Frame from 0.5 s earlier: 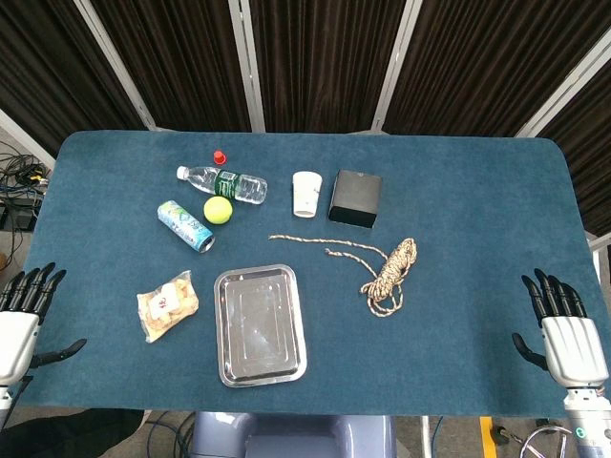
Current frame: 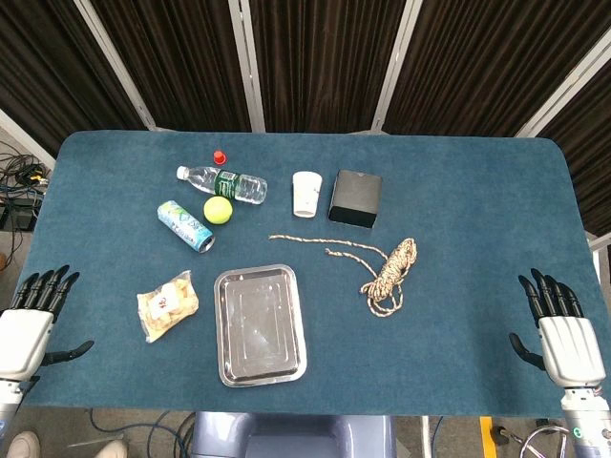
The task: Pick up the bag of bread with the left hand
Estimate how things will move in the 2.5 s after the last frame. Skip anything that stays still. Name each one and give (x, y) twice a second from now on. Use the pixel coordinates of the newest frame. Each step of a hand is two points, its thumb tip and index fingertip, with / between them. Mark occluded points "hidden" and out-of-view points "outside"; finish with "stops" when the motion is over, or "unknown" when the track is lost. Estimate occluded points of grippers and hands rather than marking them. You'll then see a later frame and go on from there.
clear bag of bread: (168, 305) (168, 305) (166, 309) (178, 313) (224, 320) (260, 333)
left robot hand: (93, 343)/(78, 274) (133, 339)/(133, 276) (170, 331)/(169, 281) (185, 323)/(179, 289) (211, 324)/(212, 277) (219, 325)/(227, 261)

